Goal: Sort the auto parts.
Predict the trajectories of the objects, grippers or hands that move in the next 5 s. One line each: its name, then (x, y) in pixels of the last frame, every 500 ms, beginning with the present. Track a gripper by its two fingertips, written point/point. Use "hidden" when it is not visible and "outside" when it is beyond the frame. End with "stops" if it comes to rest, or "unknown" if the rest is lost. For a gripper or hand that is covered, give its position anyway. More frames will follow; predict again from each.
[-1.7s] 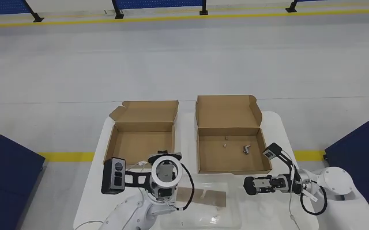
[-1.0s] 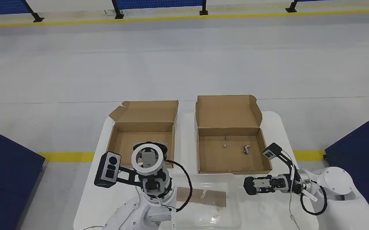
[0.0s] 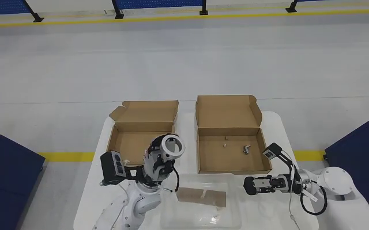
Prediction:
silver metal ring: (172, 146) (179, 130) (177, 124) (172, 122) (165, 123) (162, 124) (157, 128) (150, 132) (147, 139) (145, 143) (144, 145)
robot's left gripper: (171, 136)/(172, 137) (177, 125)/(178, 126) (173, 116)/(174, 116) (174, 119)/(175, 120) (159, 120)/(160, 120) (158, 121)/(159, 121) (153, 126)/(154, 126) (147, 132)/(148, 132) (144, 140)/(145, 140) (144, 145)/(145, 145) (144, 146)/(145, 146)

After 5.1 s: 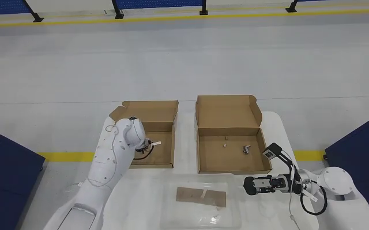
silver metal ring: (144, 145) (145, 145) (147, 148) (150, 150) (152, 153) stops
robot's left gripper: (144, 147)/(145, 147) (146, 149)/(146, 149) (146, 151)/(147, 151) (147, 153)/(148, 153) (148, 154)/(149, 154) (150, 155)/(150, 154) (143, 157)/(157, 151) (140, 154)/(158, 146) (135, 150)/(163, 140) (148, 145)/(168, 131) (152, 159)/(161, 148)

